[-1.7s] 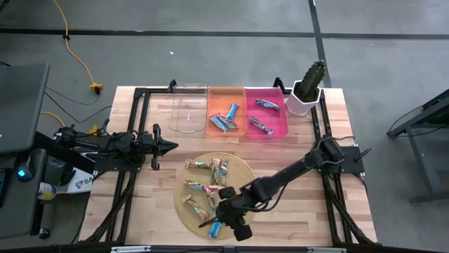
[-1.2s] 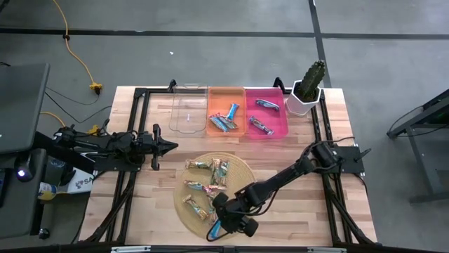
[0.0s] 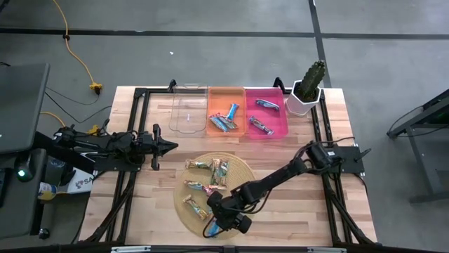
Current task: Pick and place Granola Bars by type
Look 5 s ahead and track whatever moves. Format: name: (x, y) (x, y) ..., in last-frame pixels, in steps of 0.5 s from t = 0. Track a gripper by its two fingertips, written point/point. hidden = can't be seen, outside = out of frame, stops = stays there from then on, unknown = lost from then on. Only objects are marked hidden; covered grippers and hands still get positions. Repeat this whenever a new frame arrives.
blue granola bar: (215, 228) (215, 228) (215, 228) (215, 228) (204, 238) (181, 236) (167, 186) (192, 117) (242, 81) (256, 94) (260, 115)
robot's right gripper: (225, 224)/(217, 218) (224, 222)/(218, 215) (224, 220)/(219, 216) (222, 221)/(219, 218) (215, 233)/(213, 229) (190, 243)/(187, 240) (165, 197)/(163, 193) (194, 114)/(196, 108) (260, 90)/(264, 88) (264, 100)/(267, 98) (263, 116)/(266, 114)

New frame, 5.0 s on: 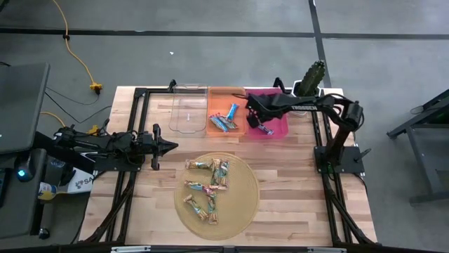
robot's right gripper: (263, 116)/(266, 114) (262, 115)/(266, 112) (242, 107)/(248, 103) (221, 135)/(224, 127) (212, 136)/(215, 126) (191, 150)/(193, 141) (191, 177)/(193, 168) (195, 186)/(197, 177) stops

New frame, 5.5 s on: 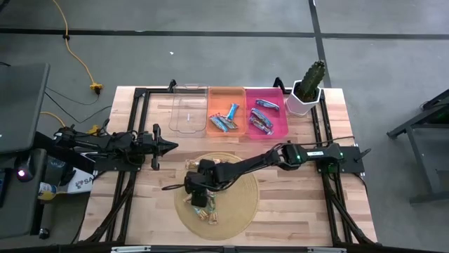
tan and teal granola bar: hidden hidden hidden hidden (175, 180) (174, 171) (183, 131) (206, 101) hidden (215, 115) (215, 115)
robot's right gripper: (195, 190)/(197, 179) (195, 191)/(198, 181) (196, 189)/(198, 184) (195, 188)/(195, 186) (182, 186)/(182, 184) (167, 179)/(167, 177) (170, 139)/(171, 137) (209, 86)/(210, 85) (221, 109)/(223, 108) (218, 113)/(220, 113) (215, 109)/(219, 108)

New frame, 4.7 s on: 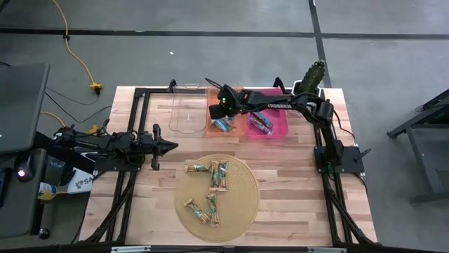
robot's right gripper: (218, 113)/(221, 112) (211, 102)/(215, 100) (201, 112)/(203, 107) (208, 149)/(208, 140) (203, 167)/(203, 157) (200, 173)/(200, 163) (200, 173)/(200, 163) (202, 174)/(201, 164) (201, 171)/(200, 160) (201, 176)/(200, 166) (199, 173)/(199, 162)

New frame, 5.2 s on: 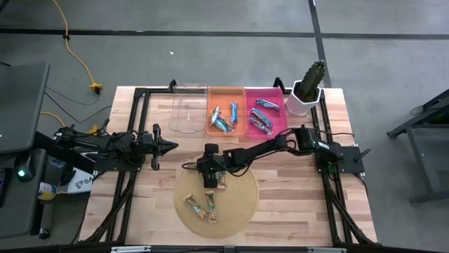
tan and green granola bar: (198, 166) (198, 166) (198, 168) (184, 161) (175, 145) (183, 109) (192, 95) (194, 100) (198, 105) (200, 111) (201, 116)
robot's right gripper: (199, 171)/(200, 161) (199, 172)/(199, 166) (196, 173)/(197, 171) (187, 163)/(187, 161) (178, 149)/(179, 146) (183, 114)/(184, 113) (192, 97)/(193, 96) (191, 103)/(192, 103) (196, 105)/(198, 105) stops

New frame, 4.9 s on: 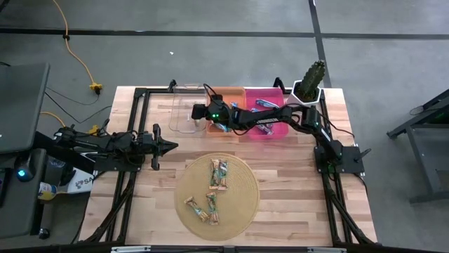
robot's right gripper: (194, 106)/(198, 106) (185, 102)/(189, 100) (179, 110)/(179, 106) (184, 130)/(184, 122) (194, 144)/(197, 136) (210, 158)/(216, 155) (202, 171)/(208, 169) (209, 169)/(215, 167) (214, 166)/(219, 164) (223, 172)/(231, 169) (221, 172)/(231, 168)

